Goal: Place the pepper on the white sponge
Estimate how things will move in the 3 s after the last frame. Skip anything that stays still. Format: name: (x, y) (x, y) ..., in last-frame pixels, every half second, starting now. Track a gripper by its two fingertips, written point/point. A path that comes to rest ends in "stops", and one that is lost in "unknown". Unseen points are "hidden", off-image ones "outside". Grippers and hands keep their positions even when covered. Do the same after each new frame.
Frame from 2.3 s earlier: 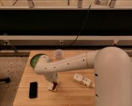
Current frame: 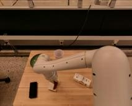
dark red pepper: (55, 85) (56, 85) (57, 84) (55, 85) (53, 84) (52, 84) (53, 84)
robot's right gripper: (58, 84)/(56, 84) (58, 84)/(57, 84) (59, 83)/(58, 84) (57, 83)/(56, 84) (55, 84)/(54, 84) (58, 83)/(48, 83) (60, 83)/(45, 84)

